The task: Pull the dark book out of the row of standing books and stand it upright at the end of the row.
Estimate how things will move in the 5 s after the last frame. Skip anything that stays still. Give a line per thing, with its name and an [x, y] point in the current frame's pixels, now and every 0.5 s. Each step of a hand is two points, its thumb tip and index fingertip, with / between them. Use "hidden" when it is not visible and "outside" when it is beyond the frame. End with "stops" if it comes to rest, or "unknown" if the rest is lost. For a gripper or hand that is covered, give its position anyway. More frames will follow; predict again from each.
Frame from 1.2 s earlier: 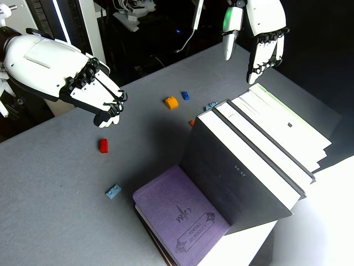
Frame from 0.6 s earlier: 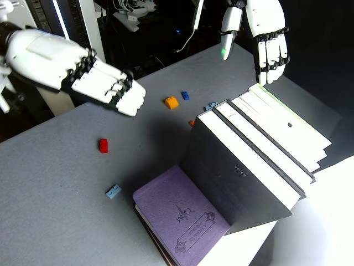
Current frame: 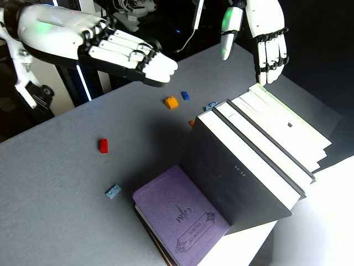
dark hardcover book marked 25-04: [242, 165] [242, 165] [242, 165] [242, 164] [240, 161] [229, 147] [217, 132] [204, 121] [193, 121] [190, 128] [187, 135]
left white robot hand: [156, 48]/[175, 66] [174, 48]/[202, 73] [185, 55]/[218, 83] [187, 69]/[219, 97] [185, 78]/[217, 105] [167, 65]/[199, 90] [154, 57]/[185, 80] [143, 58]/[176, 79] [132, 71]/[163, 88] [131, 85]/[161, 101] [128, 94]/[157, 113]
right white robot hand: [225, 58]/[262, 84] [223, 59]/[259, 84] [218, 58]/[253, 84] [207, 55]/[242, 83] [199, 53]/[234, 83] [199, 50]/[235, 82] [207, 46]/[244, 78] [206, 45]/[243, 77] [205, 45]/[242, 78] [202, 45]/[240, 78] [200, 46]/[236, 80]

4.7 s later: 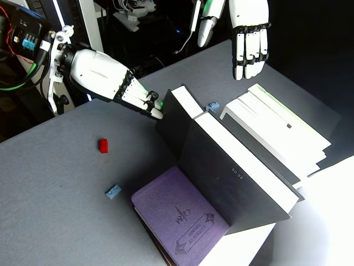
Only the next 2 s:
dark hardcover book marked 25-04: [190, 131] [185, 137] stops
left white robot hand: [132, 90]/[161, 107] [125, 98]/[154, 117] [114, 86]/[142, 110] [114, 90]/[135, 122] [113, 94]/[128, 135]
right white robot hand: [201, 45]/[238, 79] [199, 47]/[234, 80] [199, 48]/[233, 80] [199, 48]/[232, 80] [200, 49]/[230, 80]

